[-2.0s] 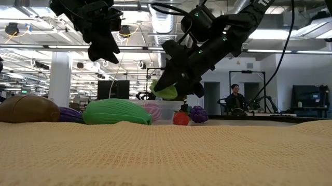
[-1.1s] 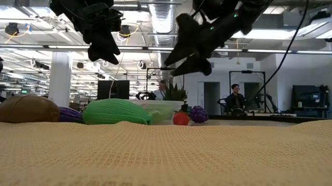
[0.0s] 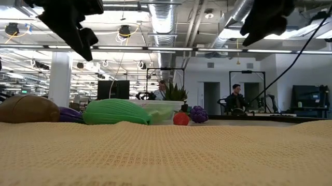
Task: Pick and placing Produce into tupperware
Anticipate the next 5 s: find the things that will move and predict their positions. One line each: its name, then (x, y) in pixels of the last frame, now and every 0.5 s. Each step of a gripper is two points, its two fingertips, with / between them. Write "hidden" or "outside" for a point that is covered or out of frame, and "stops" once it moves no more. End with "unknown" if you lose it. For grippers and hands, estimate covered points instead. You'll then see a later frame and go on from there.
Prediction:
purple toy eggplant: (68, 116) (68, 116) (68, 116) (69, 116) (69, 116) (70, 116) (73, 116) (76, 116) (80, 116) (81, 115) (93, 106)
robot's left gripper: (91, 60)/(82, 51) (78, 91)/(63, 89) (77, 105)/(63, 105) (84, 103)/(70, 100) (78, 113)/(68, 112) (73, 120)/(62, 120) (78, 119)/(68, 121) (81, 119)/(72, 121) (83, 119)/(77, 120) (83, 119)/(78, 120) (87, 109)/(82, 109)
robot's right gripper: (241, 35)/(244, 45) (264, 30)/(267, 40) (273, 28)/(276, 39) stops

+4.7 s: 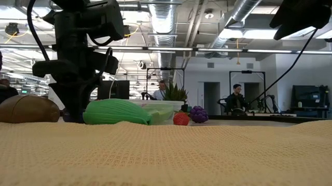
purple toy eggplant: (81, 115) (100, 100) (119, 86) (135, 79) (140, 84) (139, 91) (139, 96) (140, 96) (139, 98) (139, 101) (138, 103)
robot's left gripper: (83, 118)/(78, 120) (97, 99)/(92, 97) (123, 79)/(120, 78) (137, 79)/(137, 78) (140, 84)/(141, 83) (139, 91)/(140, 91) (140, 97)/(140, 97) (139, 97)/(140, 97) (139, 97)/(140, 97) (139, 97)/(140, 97) (138, 87)/(139, 87)

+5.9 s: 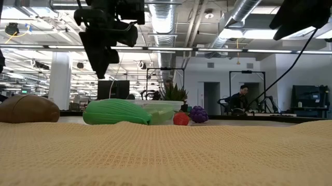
robot's left gripper: (100, 78)/(95, 71) (78, 68)/(72, 57) (83, 48)/(79, 38) (77, 46)/(76, 34) (79, 46)/(78, 34) (80, 46)/(80, 34) (81, 45)/(80, 31) (82, 44)/(82, 32) (82, 44)/(82, 32) (84, 44)/(85, 32) (85, 44)/(87, 32)
robot's right gripper: (271, 29)/(274, 39) (260, 40)/(267, 47) (229, 58)/(238, 64) (212, 84)/(223, 90) (203, 84)/(213, 90) (196, 88)/(206, 95) (192, 93)/(203, 99) (198, 89)/(208, 94) (194, 77)/(203, 87) (198, 77)/(206, 83) (199, 80)/(213, 87)

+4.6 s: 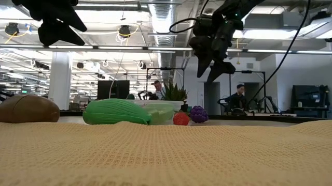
robot's right gripper: (199, 78)/(207, 84) (196, 79)/(211, 86) (192, 83)/(206, 88) (191, 96)/(206, 99) (193, 101)/(209, 103) (191, 100)/(206, 102) (189, 99)/(204, 101) (193, 108)/(209, 110) (189, 109)/(205, 111) (188, 108)/(203, 111) (191, 112)/(207, 115)

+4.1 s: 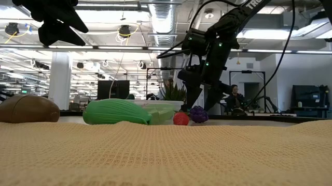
purple toy grapes: (199, 115) (200, 115) (200, 115) (201, 115) (202, 114) (202, 114) (202, 114) (202, 114) (204, 112) (205, 101) (200, 85)
robot's right gripper: (189, 109)/(205, 111) (187, 108)/(203, 111) (193, 115)/(209, 117) (190, 113)/(205, 116) (192, 114)/(205, 116) (194, 114)/(203, 116) (194, 114)/(204, 116) (194, 114)/(204, 116) (195, 112)/(205, 114) (198, 102)/(208, 104) (194, 83)/(203, 88)

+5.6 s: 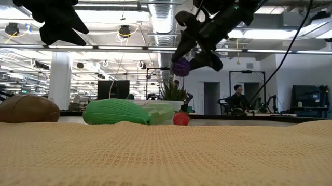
purple toy grapes: (181, 68) (168, 76) (164, 80) (165, 82) (164, 91) (162, 106) stops
robot's left gripper: (86, 44)/(88, 34) (87, 44)/(89, 33) (87, 44)/(89, 33) (87, 44)/(89, 34) (87, 44)/(89, 34) (87, 44)/(89, 34) (87, 44)/(89, 34) (87, 44)/(89, 35) (84, 57)/(85, 58) (96, 72)/(96, 73) (106, 91)/(106, 91)
robot's right gripper: (173, 62)/(182, 71) (156, 69)/(165, 78) (157, 74)/(166, 81) (158, 77)/(167, 83) (157, 84)/(166, 90) (155, 83)/(166, 90) (158, 74)/(168, 81) (193, 62)/(201, 70) (238, 64)/(243, 73) (267, 59)/(274, 71) (272, 56)/(281, 69)

